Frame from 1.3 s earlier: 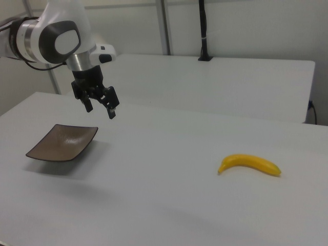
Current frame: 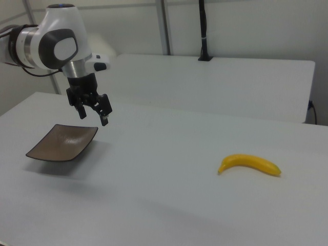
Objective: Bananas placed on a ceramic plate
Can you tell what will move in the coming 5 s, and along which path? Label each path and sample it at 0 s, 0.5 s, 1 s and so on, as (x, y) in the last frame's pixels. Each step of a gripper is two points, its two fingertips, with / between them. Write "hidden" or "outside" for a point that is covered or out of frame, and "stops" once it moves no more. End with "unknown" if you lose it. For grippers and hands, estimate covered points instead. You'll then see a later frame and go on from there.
yellow banana: (250, 162) (250, 162) (250, 162) (250, 162) (250, 162) (251, 163) (252, 163) (254, 164) (248, 160) (227, 150) (179, 134)
gripper: (105, 125)/(85, 119) (107, 126)/(88, 119) (141, 131)/(126, 120) (177, 139)/(170, 121) (209, 147)/(205, 127) (252, 166)/(249, 144) (254, 172)/(251, 150) (254, 168)/(252, 159) (254, 162)/(252, 155) (229, 153)/(228, 146) (178, 137)/(176, 132)

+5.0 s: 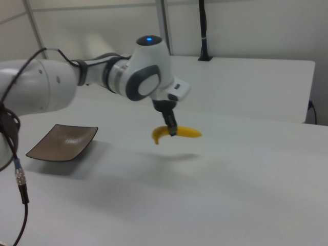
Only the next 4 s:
yellow banana: (175, 132) (133, 124) (90, 116) (69, 135) (64, 145) (65, 145) (62, 145) stops
gripper: (174, 135)/(171, 130) (130, 120)/(127, 115) (88, 117)/(84, 113) (69, 128)/(60, 121) (72, 129)/(58, 119) (71, 127)/(52, 123) (85, 120)/(63, 118) (93, 113)/(71, 108) (98, 112)/(75, 107)

